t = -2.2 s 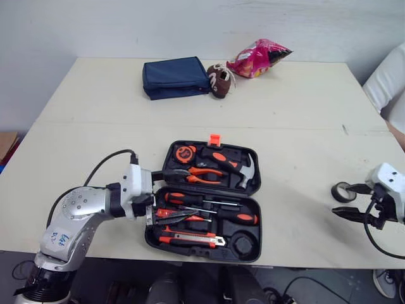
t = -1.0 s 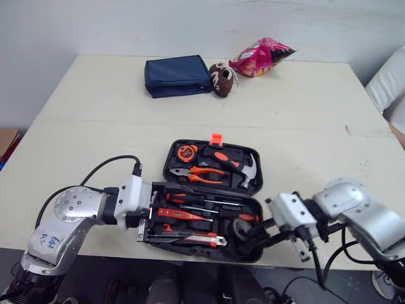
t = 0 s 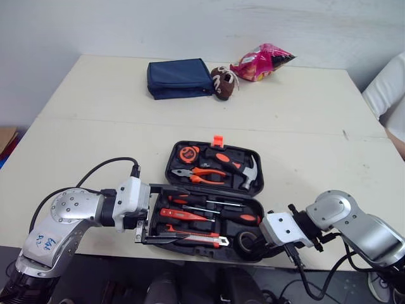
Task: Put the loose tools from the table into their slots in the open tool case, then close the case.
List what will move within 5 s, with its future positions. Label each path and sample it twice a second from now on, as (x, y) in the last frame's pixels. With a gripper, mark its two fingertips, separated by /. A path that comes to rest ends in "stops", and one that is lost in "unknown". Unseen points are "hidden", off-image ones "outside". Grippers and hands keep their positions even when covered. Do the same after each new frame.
black tape roll: (247, 244) (249, 245) (250, 246) (250, 246) (249, 241) (248, 228) (248, 217) (249, 218) (249, 218) (248, 217) (249, 208)
black tool case: (209, 202) (209, 202) (209, 202) (209, 202) (209, 198) (209, 189) (210, 181) (212, 181) (212, 181) (211, 179) (211, 172)
left gripper: (190, 193)/(189, 236) (188, 192)/(188, 235) (179, 189)/(179, 224) (160, 185)/(160, 200) (152, 181)/(152, 183) (161, 174)/(161, 176) (162, 168)/(164, 172) (139, 161)/(147, 169) (159, 155)/(162, 161) (174, 151)/(172, 156) (177, 147)/(173, 152)
right gripper: (250, 249)/(247, 258) (242, 241)/(252, 260) (247, 230)/(249, 234) (266, 215)/(266, 218) (272, 200)/(272, 203) (260, 186)/(260, 189) (255, 174)/(253, 179) (271, 165)/(261, 179) (260, 160)/(255, 168) (252, 156)/(252, 160) (250, 151)/(251, 155)

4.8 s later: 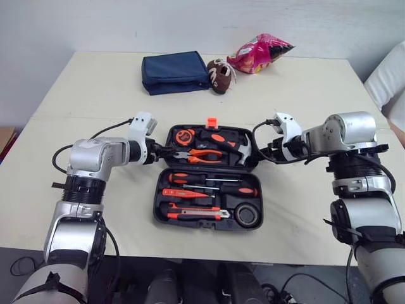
black tape roll: (247, 215) (251, 199) hidden hidden hidden hidden hidden hidden hidden hidden hidden
black tool case: (210, 178) (211, 164) (213, 170) (215, 175) (215, 180) (211, 178) (208, 176) (205, 175) (204, 175) stops
left gripper: (177, 150)/(173, 155) (177, 143)/(173, 148) (156, 145)/(157, 151) (136, 148)/(140, 155) (123, 150)/(130, 158) (137, 156)/(141, 161) (151, 161)/(153, 164) (166, 165)/(166, 167) (188, 166)/(188, 168) (210, 166)/(210, 169) (219, 167)/(219, 169)
right gripper: (251, 154)/(251, 158) (249, 146)/(250, 149) (261, 166)/(261, 172) (274, 187)/(272, 194) (282, 202)/(278, 209) (269, 193)/(267, 198) (257, 184)/(256, 187) (247, 178)/(247, 180) (246, 186)/(246, 189) (245, 194)/(245, 197) (234, 192)/(234, 194)

